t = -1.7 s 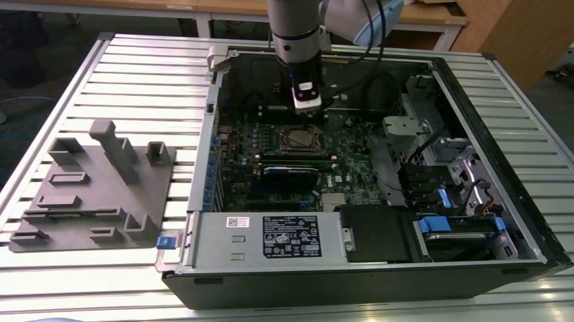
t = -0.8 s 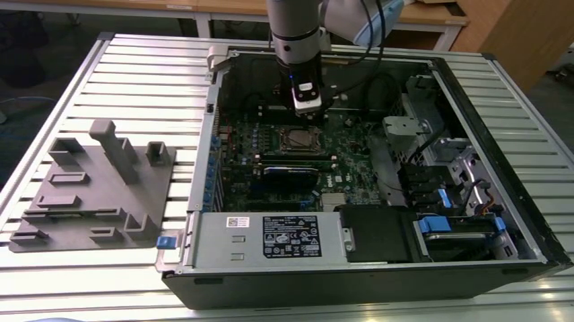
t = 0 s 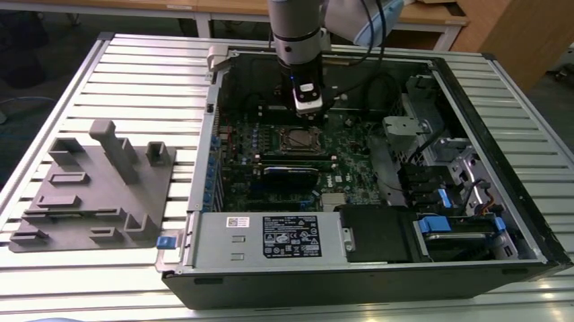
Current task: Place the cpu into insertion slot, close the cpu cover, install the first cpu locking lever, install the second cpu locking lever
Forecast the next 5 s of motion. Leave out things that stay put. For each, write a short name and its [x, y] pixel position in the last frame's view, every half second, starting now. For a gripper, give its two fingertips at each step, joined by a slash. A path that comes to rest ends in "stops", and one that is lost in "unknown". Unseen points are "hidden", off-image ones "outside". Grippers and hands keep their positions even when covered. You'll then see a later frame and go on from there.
gripper: [307, 130]/[307, 130] [308, 129]/[308, 129] [308, 129]/[308, 129] [308, 128]/[308, 128] [308, 126]/[308, 126] [309, 123]/[308, 123] [309, 121]/[309, 121] [309, 121]/[308, 121] [302, 122]/[302, 122] stops

